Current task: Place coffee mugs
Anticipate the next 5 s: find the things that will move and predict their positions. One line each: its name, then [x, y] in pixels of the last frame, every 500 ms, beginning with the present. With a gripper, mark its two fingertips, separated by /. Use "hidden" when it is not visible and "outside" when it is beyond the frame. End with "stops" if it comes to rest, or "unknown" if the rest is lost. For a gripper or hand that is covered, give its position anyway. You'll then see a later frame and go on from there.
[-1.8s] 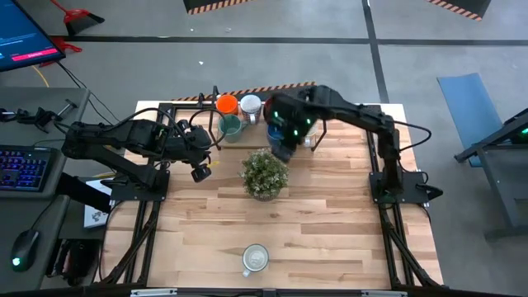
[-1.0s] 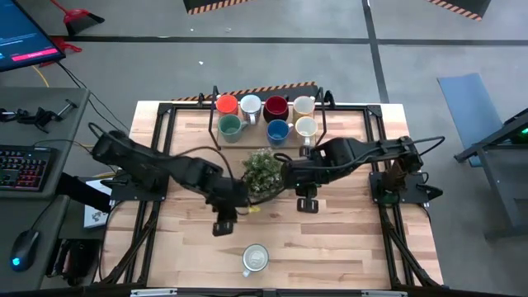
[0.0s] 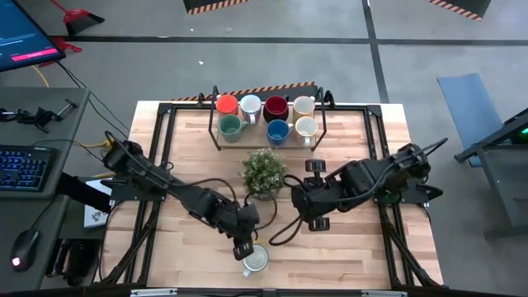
white patterned mug: [255, 258] [257, 260] [259, 261] [259, 261] [258, 261] [257, 260] [255, 258] [239, 245] [227, 196] [226, 148] [232, 136]
robot's left gripper: [250, 237]/[251, 242] [251, 247]/[253, 252] [251, 249]/[253, 253] [252, 249]/[254, 254] [251, 249]/[253, 253] [251, 248]/[252, 253] [252, 249]/[252, 249] [239, 234]/[239, 235] [222, 188]/[222, 189] [219, 134]/[219, 134] [230, 128]/[230, 129]
robot's right gripper: [302, 199]/[302, 192] [303, 200]/[302, 193] [303, 200]/[302, 193] [303, 200]/[302, 193] [303, 201]/[302, 193] [303, 201]/[302, 193] [303, 201]/[302, 193] [303, 200]/[302, 193] [294, 158]/[297, 152] [295, 130]/[301, 126] [304, 132]/[309, 128]

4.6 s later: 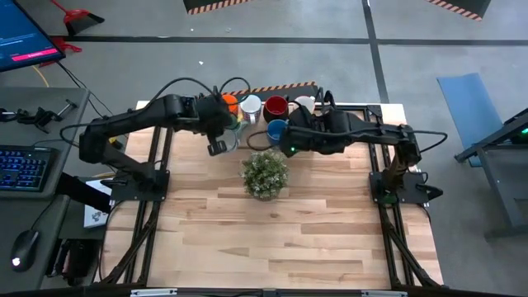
white patterned mug: [226, 139] [233, 135] [241, 131] [248, 128] [252, 129] [248, 131] [249, 132] [249, 132] stops
robot's left gripper: [223, 129]/[223, 129] [232, 130]/[232, 130] [241, 131]/[241, 131] [245, 133]/[245, 133] [246, 123]/[246, 124] [247, 123]/[248, 123] [248, 122]/[248, 123] stops
robot's right gripper: [296, 128]/[301, 124] [305, 132]/[310, 128] [305, 131]/[310, 127] [305, 133]/[310, 129] stops

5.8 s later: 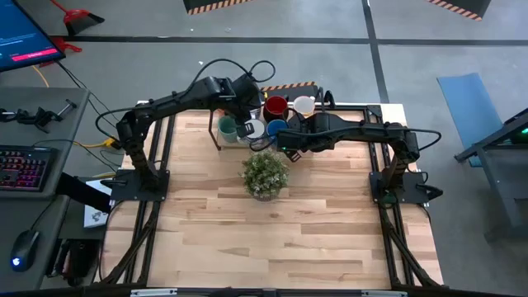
robot's left gripper: [249, 116]/[249, 117] [222, 143]/[222, 145] [182, 169]/[183, 170] [182, 176]/[182, 177] [185, 175]/[185, 177] stops
robot's right gripper: [304, 137]/[309, 133] [295, 134]/[298, 129] [272, 135]/[274, 129] [255, 138]/[256, 133] [253, 145]/[254, 140] [257, 147]/[257, 146] [258, 144]/[259, 143] [259, 145]/[259, 144] [259, 142]/[259, 141] stops

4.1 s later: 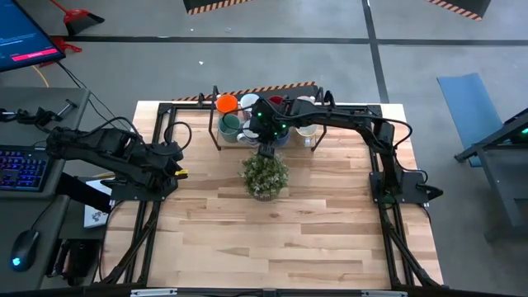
robot's right gripper: [259, 141]/[259, 140] [257, 138]/[258, 137] [258, 137]/[259, 136] [266, 131]/[267, 130] [278, 142]/[278, 141] [280, 170]/[280, 169] [296, 173]/[296, 172] [315, 164]/[316, 163] [320, 179]/[320, 178] [326, 182]/[325, 181] [326, 179]/[326, 178]

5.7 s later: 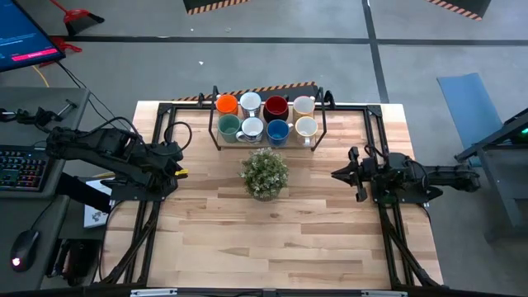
robot's left gripper: [187, 174]/[187, 176] [187, 175]/[187, 176] [187, 175]/[187, 176] [187, 174]/[187, 176] [205, 170]/[204, 172] [197, 177]/[196, 179] [205, 182]/[205, 184] stops

